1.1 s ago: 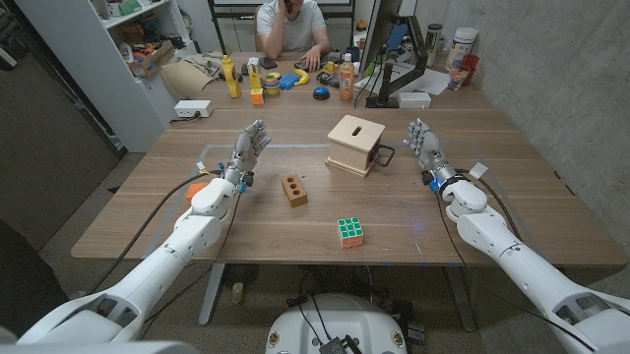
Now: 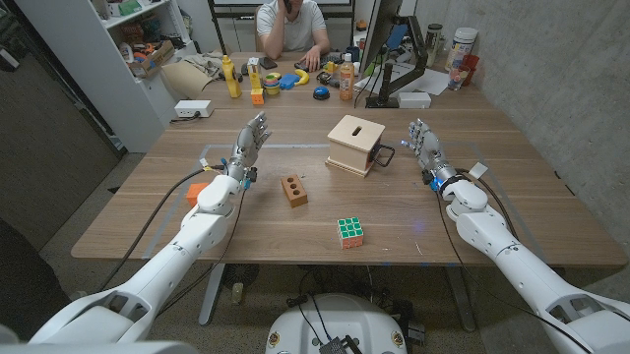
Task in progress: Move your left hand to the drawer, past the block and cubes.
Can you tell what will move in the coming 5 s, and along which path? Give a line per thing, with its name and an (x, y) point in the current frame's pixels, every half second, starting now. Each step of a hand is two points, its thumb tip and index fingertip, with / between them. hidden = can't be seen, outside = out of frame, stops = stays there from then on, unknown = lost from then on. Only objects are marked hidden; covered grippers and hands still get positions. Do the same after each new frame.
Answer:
left robot hand: (272, 133)/(264, 113) (272, 115)/(267, 95) (282, 93)/(280, 76) (299, 71)/(297, 58) (326, 69)/(323, 55) (350, 72)/(347, 56) (361, 94)/(362, 75) (374, 111)/(376, 95) (377, 124)/(380, 108) (377, 127)/(379, 112) (376, 130)/(378, 116)
right robot hand: (402, 142)/(411, 124) (400, 143)/(411, 124) (400, 144)/(411, 125) (401, 144)/(411, 126) (403, 144)/(413, 126) (405, 145)/(415, 127) (407, 145)/(418, 127) (409, 146)/(420, 128) (412, 147)/(422, 130) stops

